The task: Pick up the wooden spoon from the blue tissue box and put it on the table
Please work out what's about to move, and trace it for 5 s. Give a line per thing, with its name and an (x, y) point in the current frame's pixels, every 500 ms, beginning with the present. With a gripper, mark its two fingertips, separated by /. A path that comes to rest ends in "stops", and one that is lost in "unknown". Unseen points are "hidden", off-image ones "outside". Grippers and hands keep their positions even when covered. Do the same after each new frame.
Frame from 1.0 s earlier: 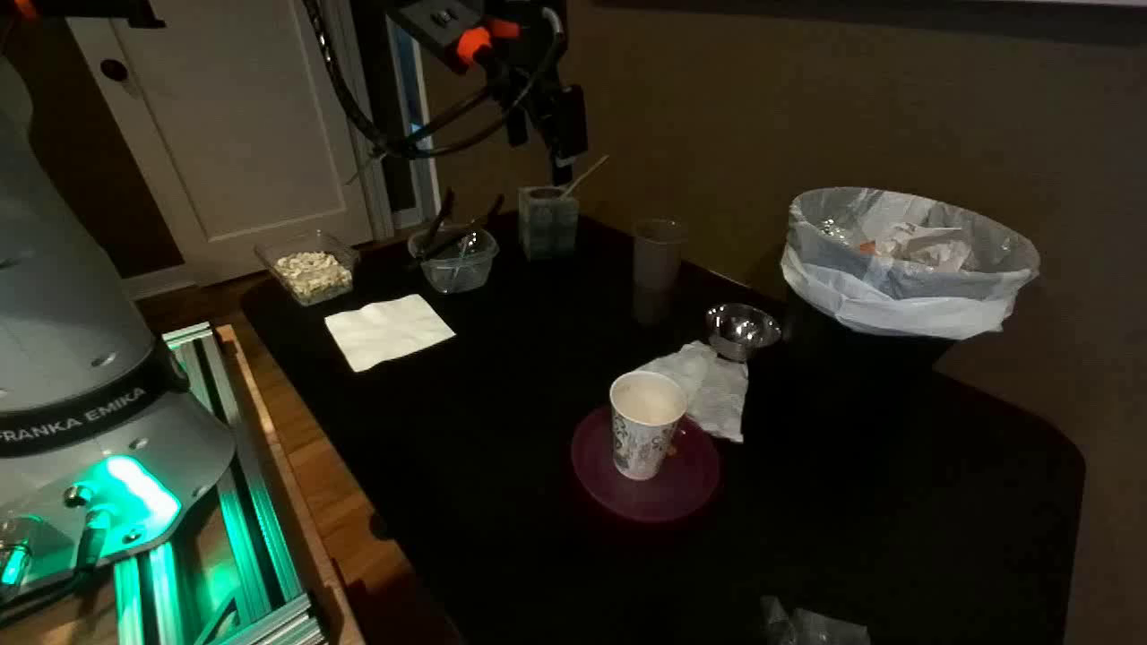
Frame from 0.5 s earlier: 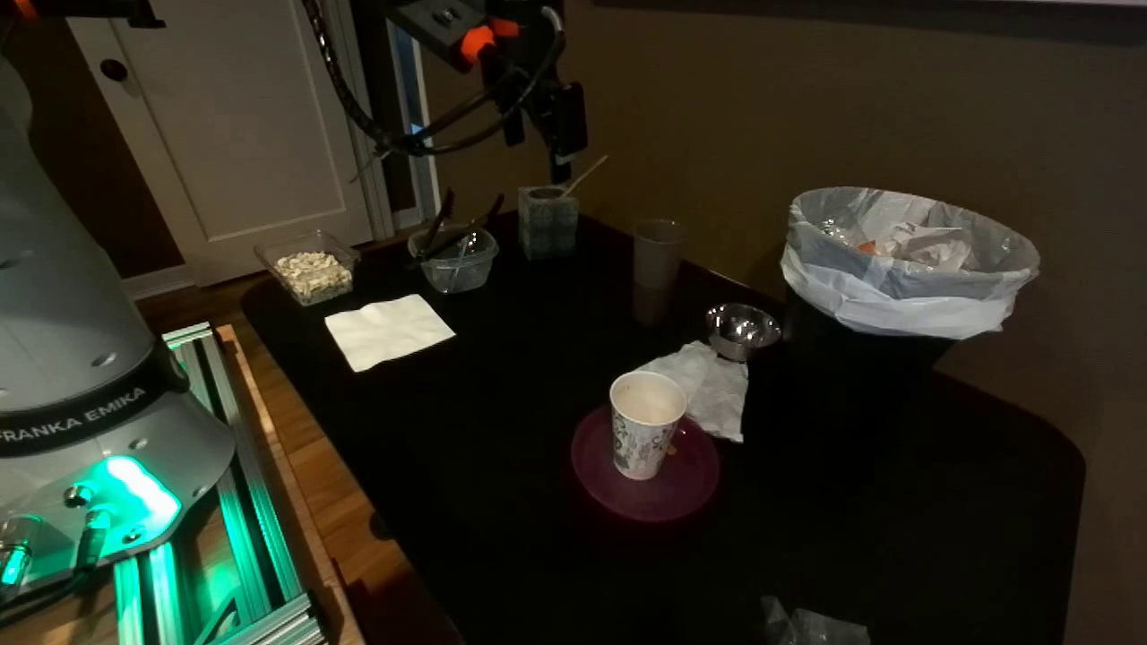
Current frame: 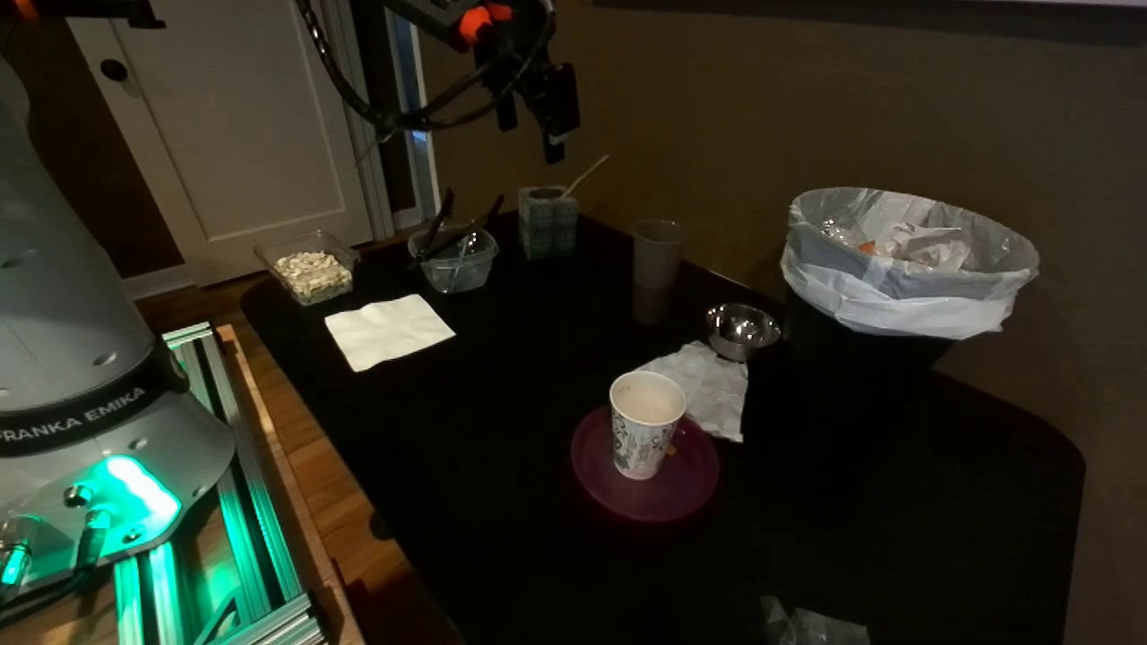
gripper: (554, 159)/(510, 130) (511, 74)/(472, 57) (508, 69)/(473, 52) (492, 98)/(468, 74) (503, 142)/(487, 115) (517, 156)/(503, 128) (538, 175)/(525, 145) (556, 189)/(544, 160) (556, 181)/(549, 165) (567, 191)/(558, 173) (571, 185)/(565, 173)

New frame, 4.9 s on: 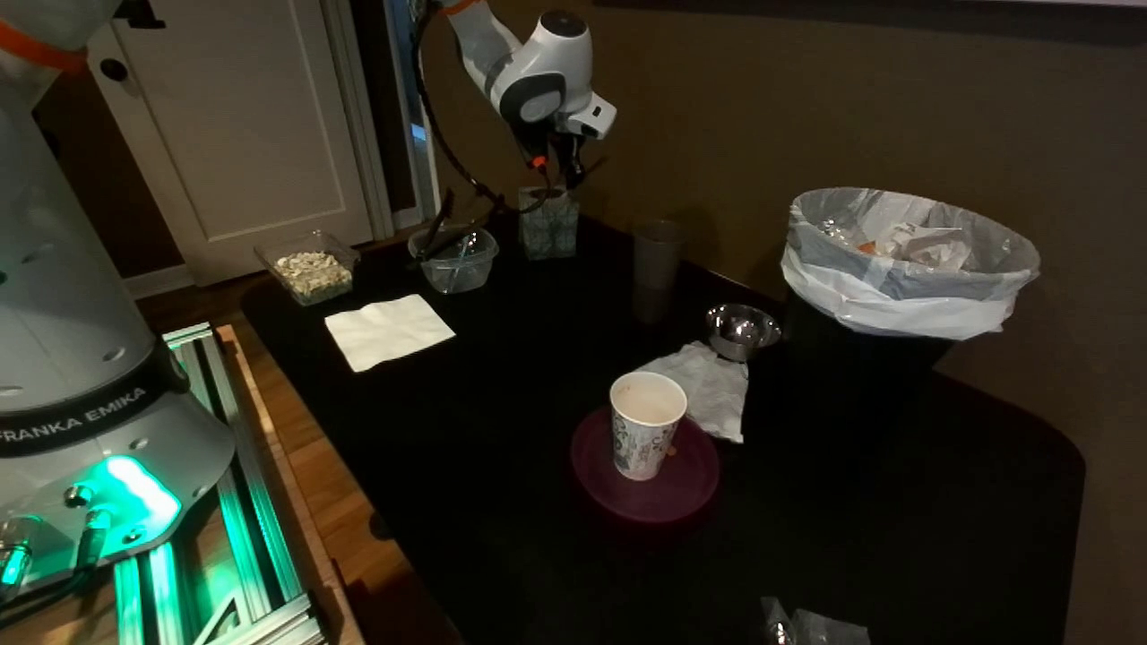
wooden spoon: (565, 195) (565, 195) (566, 193) (569, 175) (572, 156) (599, 133) (612, 146) (548, 180) (501, 231) (470, 298) (461, 332)
gripper: (571, 186)/(565, 173) (572, 192)/(566, 178) (573, 186)/(571, 183) (577, 171)/(576, 168) (580, 144)/(577, 141) (590, 107)/(587, 104) (621, 129)/(617, 128) (547, 144)/(542, 144) (510, 210)/(505, 210) (486, 275)/(482, 274) (484, 306)/(480, 305)

